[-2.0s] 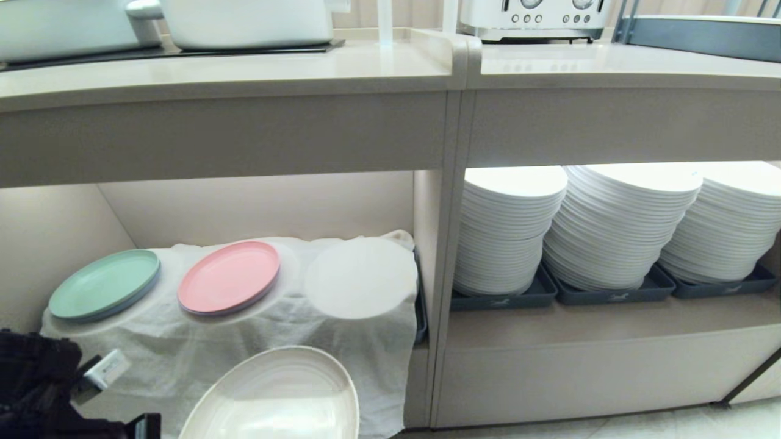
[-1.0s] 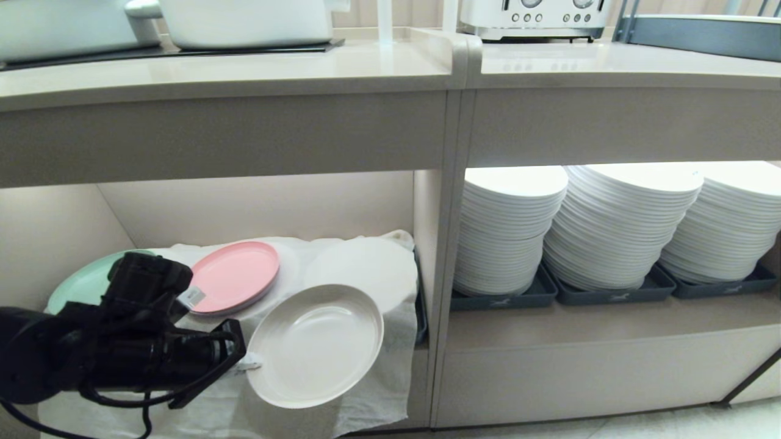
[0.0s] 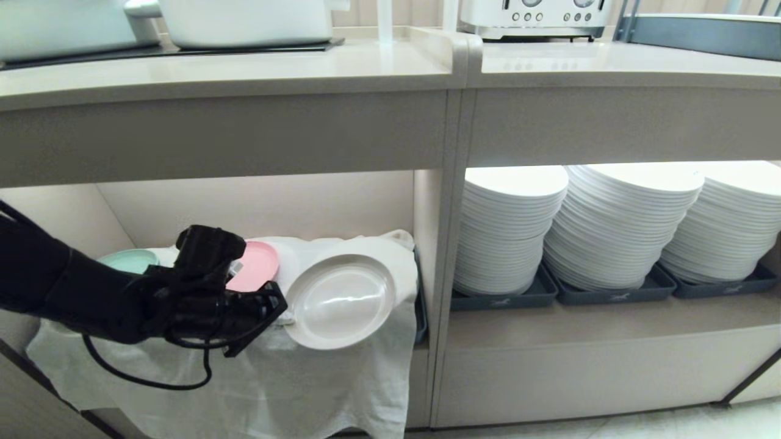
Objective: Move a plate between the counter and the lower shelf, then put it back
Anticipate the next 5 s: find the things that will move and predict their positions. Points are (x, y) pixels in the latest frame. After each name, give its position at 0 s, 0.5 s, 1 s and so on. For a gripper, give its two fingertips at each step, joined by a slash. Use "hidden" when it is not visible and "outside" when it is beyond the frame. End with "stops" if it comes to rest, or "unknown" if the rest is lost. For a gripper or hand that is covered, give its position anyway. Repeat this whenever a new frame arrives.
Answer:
beige plate: (340, 301) (352, 289) (354, 280) (358, 270) (360, 268) (363, 269) (367, 271) (368, 274) (366, 276) stops
robot's left gripper: (289, 323)/(292, 320) (303, 308)/(306, 306) (308, 302)/(311, 300) (315, 290)/(317, 288) (319, 284)/(321, 282) (319, 288)/(321, 286) (324, 288)/(326, 286) (325, 290)/(327, 288) (314, 297)/(335, 279) (307, 300)/(336, 274) (303, 296)/(335, 266)

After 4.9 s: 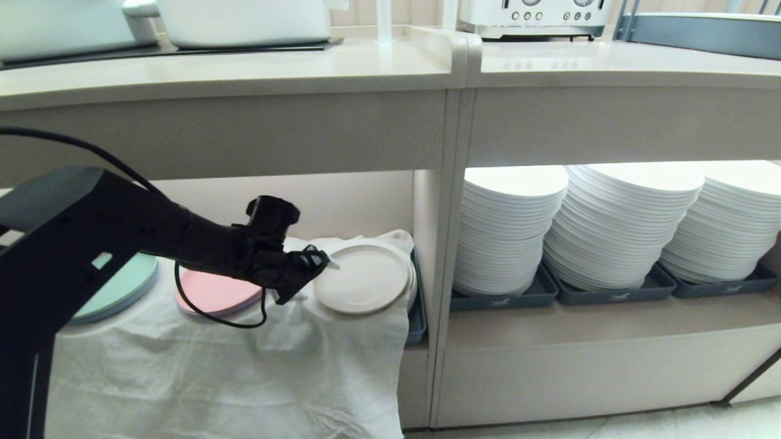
robot's left gripper: (303, 296)/(335, 267) (303, 293)/(337, 261) (297, 297)/(334, 263) (294, 299)/(328, 269) (307, 292)/(308, 290) (295, 310)/(296, 309) (278, 319)/(280, 318) (258, 330)/(260, 329) (214, 355)/(216, 354) (151, 386)/(154, 384) outside

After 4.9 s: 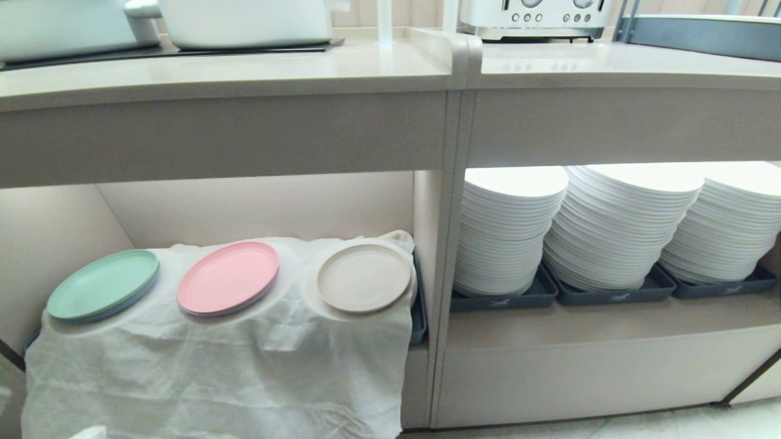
robot's left gripper: (97, 435)/(100, 435) outside outside outside outside outside outside outside outside outside outside

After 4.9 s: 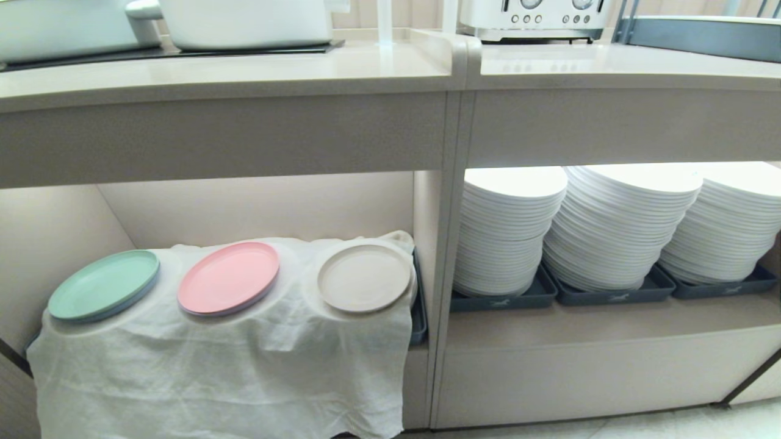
robot's left gripper: outside outside (188, 407)/(190, 407) (213, 406)/(214, 405) (248, 356)/(250, 356) (285, 321)/(287, 320) (301, 308)/(302, 308) (295, 308)/(319, 298) (294, 305)/(333, 291) (301, 299)/(344, 285) (309, 297)/(354, 283)

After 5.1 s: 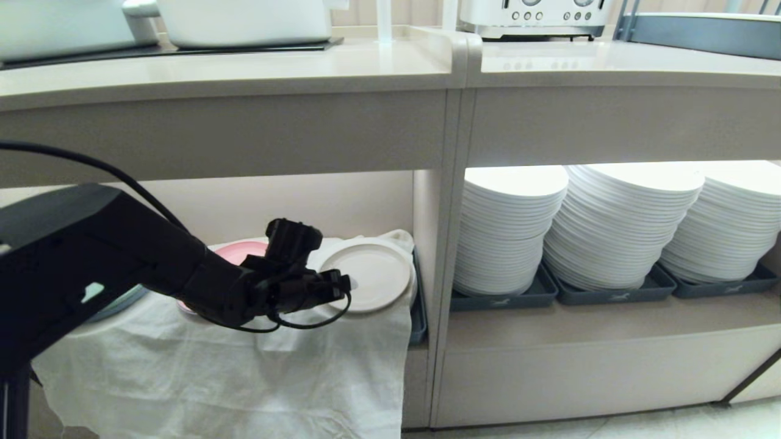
beige plate: (364, 277) (364, 277) (364, 277) (365, 277) (366, 276) (370, 276) (372, 279) (370, 284) (366, 292) (361, 299) (356, 305)
robot's left gripper: (311, 297)/(356, 284) (311, 299)/(356, 286) (314, 294)/(359, 280) (316, 291)/(360, 276) (318, 292)/(359, 278) (336, 285)/(338, 284) (334, 286)/(336, 285) (325, 297)/(327, 297) (316, 295)/(318, 294) (311, 301)/(313, 300) (305, 309)/(307, 308)

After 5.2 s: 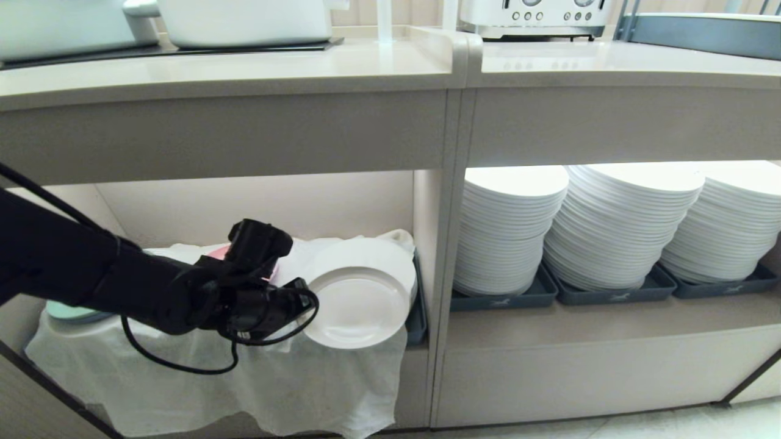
beige plate: (354, 307) (344, 322) (329, 343) (316, 358) (305, 369) (299, 374) (284, 386) (266, 402) (242, 423) (236, 422) (237, 418)
robot's left gripper: (301, 315)/(303, 313) (287, 328)/(289, 327) (268, 349)/(270, 348) (246, 373)/(248, 372) (236, 376)/(239, 374) (231, 377)/(234, 376) (215, 392)/(218, 391) (194, 411)/(197, 410) outside/(170, 438) (161, 435)/(164, 433) (162, 431)/(165, 429)

